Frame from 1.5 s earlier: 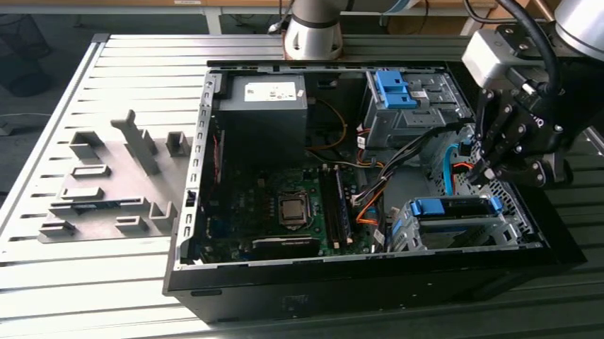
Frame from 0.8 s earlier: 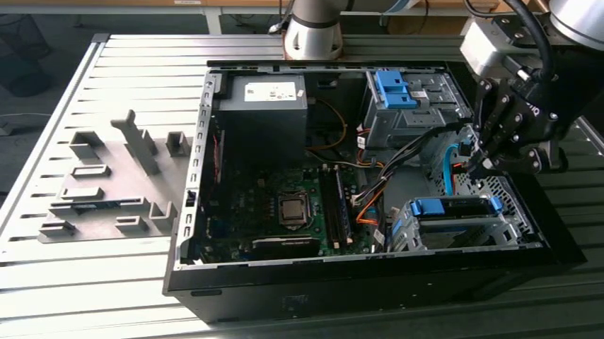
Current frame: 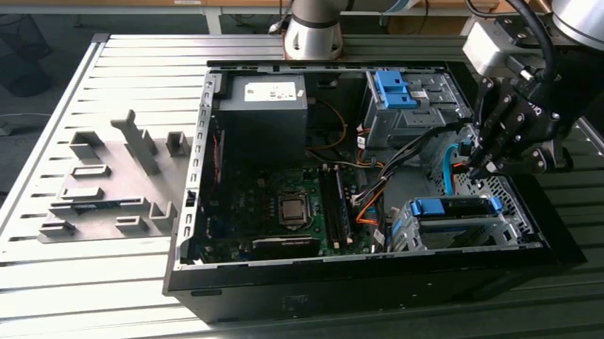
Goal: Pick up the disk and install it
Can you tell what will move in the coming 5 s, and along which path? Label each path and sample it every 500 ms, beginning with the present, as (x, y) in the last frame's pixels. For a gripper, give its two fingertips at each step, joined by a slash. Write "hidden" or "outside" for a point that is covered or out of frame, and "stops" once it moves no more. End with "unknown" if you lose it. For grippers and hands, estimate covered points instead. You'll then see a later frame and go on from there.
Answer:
gripper: (476, 169)/(478, 173) (478, 167)/(483, 176) (477, 169)/(482, 179) (477, 170)/(481, 179) (477, 169)/(482, 179) (477, 169)/(481, 178) (478, 172)/(480, 177) (476, 177)/(478, 181) (475, 178)/(477, 182) (475, 184)/(477, 188) (474, 188)/(476, 192)

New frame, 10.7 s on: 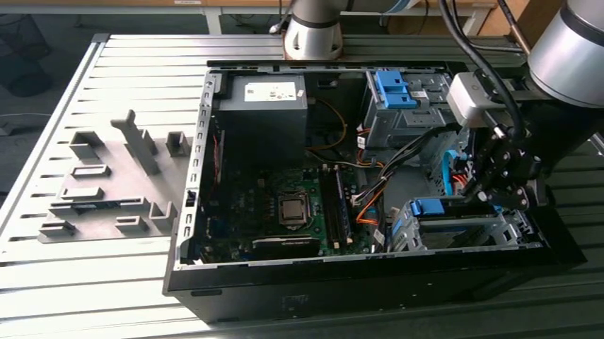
gripper: (472, 196)/(474, 201) (474, 190)/(479, 199) (476, 192)/(478, 195) (477, 193)/(477, 194) (477, 193)/(477, 194) (477, 193)/(477, 194) (477, 193)/(477, 194) (467, 194)/(467, 194) (462, 194)/(462, 195) (467, 187)/(467, 187) (464, 185)/(464, 185)

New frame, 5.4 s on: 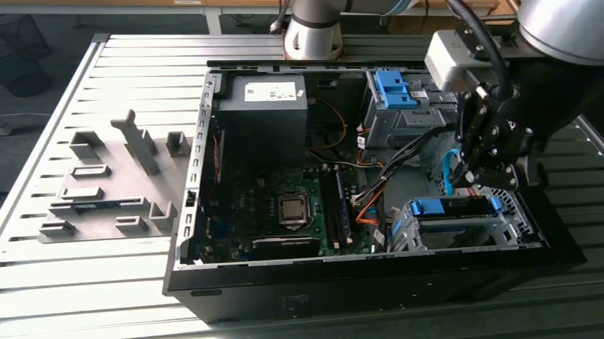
gripper: (461, 182)/(461, 182) (465, 170)/(465, 171) (464, 160)/(464, 161) (462, 155)/(462, 155) (462, 151)/(463, 153) (460, 147)/(464, 155) (460, 144)/(465, 154) (459, 148)/(464, 158) (458, 148)/(463, 158) (457, 151)/(462, 161) (456, 156)/(461, 166)

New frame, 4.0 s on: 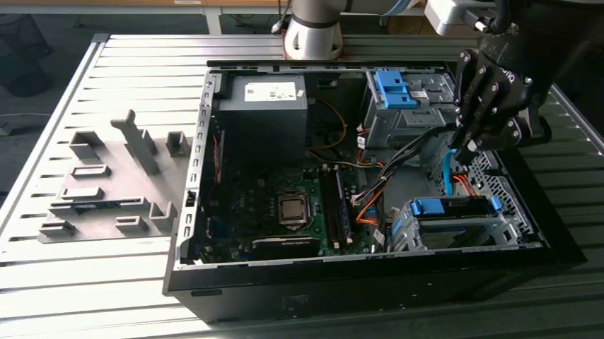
gripper: (458, 148)/(463, 158) (457, 151)/(462, 161) (456, 156)/(461, 166) (456, 162)/(458, 166) (456, 166)/(458, 170) (455, 164)/(456, 169) (454, 167)/(456, 171) (452, 170)/(454, 174) (454, 177)/(455, 181) (455, 180)/(457, 185) (455, 182)/(457, 187)

